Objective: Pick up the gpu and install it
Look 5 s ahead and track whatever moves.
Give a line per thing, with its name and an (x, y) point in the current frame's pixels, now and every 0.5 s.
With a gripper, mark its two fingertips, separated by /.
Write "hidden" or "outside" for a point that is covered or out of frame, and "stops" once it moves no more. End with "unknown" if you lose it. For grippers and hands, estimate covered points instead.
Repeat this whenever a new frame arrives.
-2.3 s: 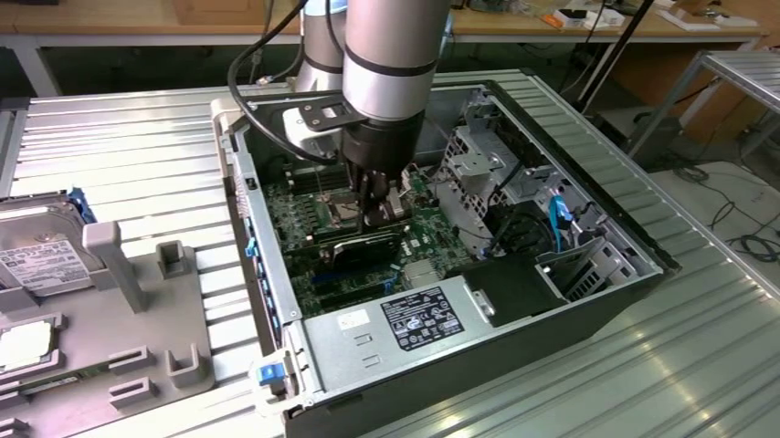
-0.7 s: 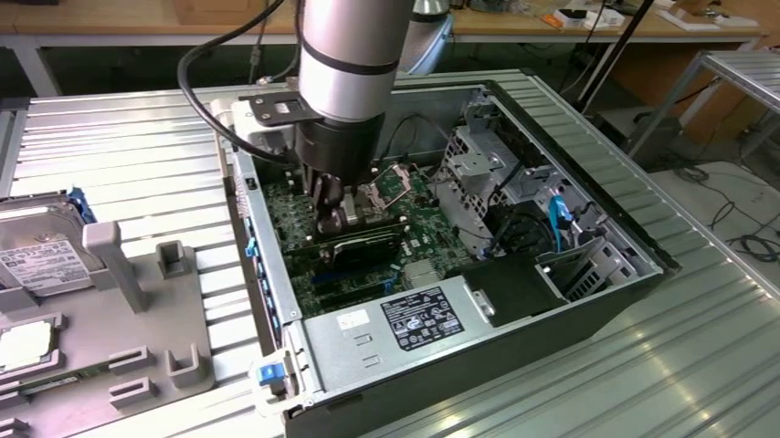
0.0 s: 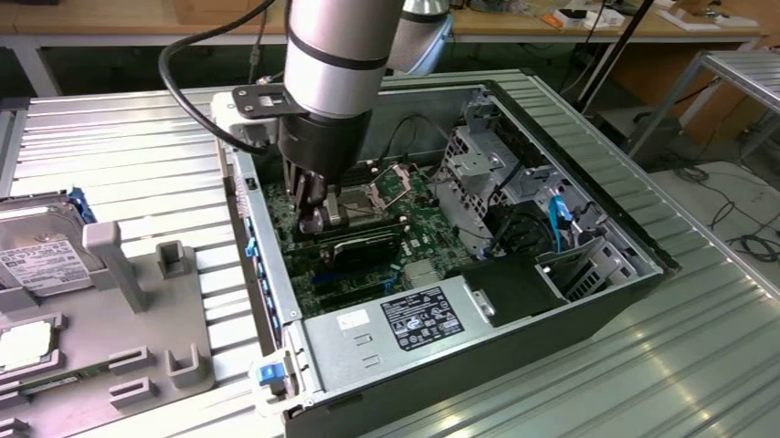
gripper: (300, 236)/(301, 237) (291, 237)/(291, 237) (281, 238)/(281, 238) (280, 238)/(280, 238) (280, 236)/(280, 236) (279, 232)/(280, 232) (279, 233)/(279, 233) (277, 235)/(277, 235) (280, 233)/(281, 234) (281, 226)/(282, 226) (280, 220)/(280, 220)

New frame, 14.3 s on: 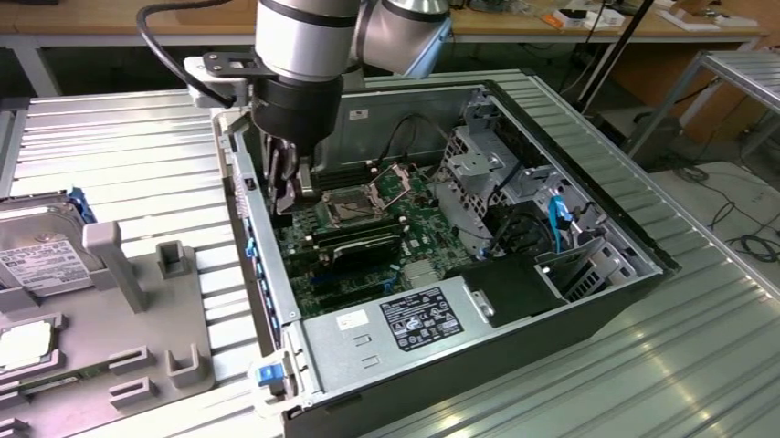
gripper: (279, 223)/(280, 223) (282, 233)/(282, 233) (284, 241)/(284, 241) (281, 235)/(282, 235) (279, 227)/(279, 227) (280, 227)/(280, 227) (288, 227)/(288, 228) (305, 228)/(305, 228) (316, 229)/(316, 230) (325, 232)/(325, 232) (341, 234)/(342, 235)

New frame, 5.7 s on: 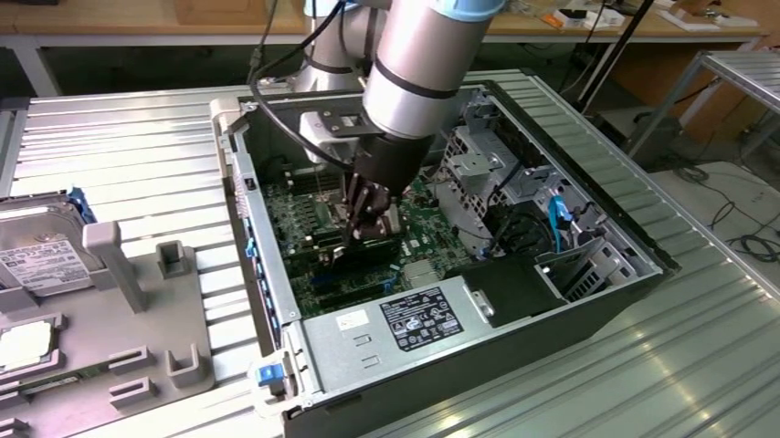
gripper: (352, 242)/(352, 242) (350, 239)/(350, 240) (350, 241)/(351, 241) (350, 242)/(350, 242) (350, 241)/(350, 241) (348, 237)/(348, 237) (348, 237)/(348, 238) (347, 238)/(347, 238) (347, 233)/(347, 234) (347, 222)/(347, 223) (334, 223)/(334, 224)

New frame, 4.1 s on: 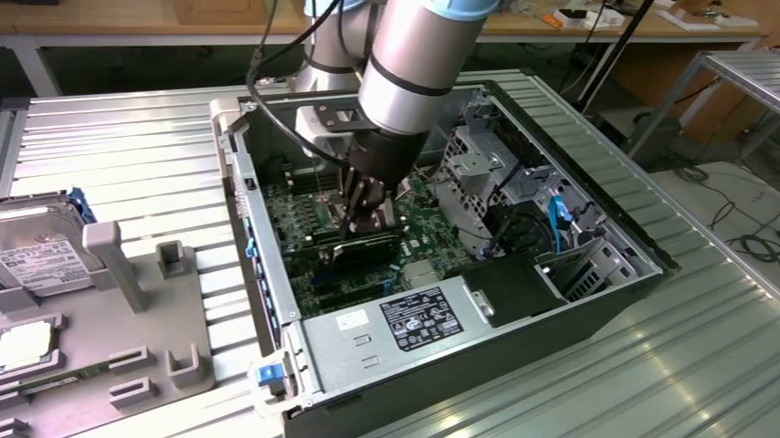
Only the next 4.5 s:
gripper: (348, 231)/(348, 231) (344, 222)/(344, 223) (332, 223)/(332, 224) (323, 223)/(323, 224) (303, 224)/(303, 225) (291, 225)/(291, 226) (283, 227)/(283, 227) stops

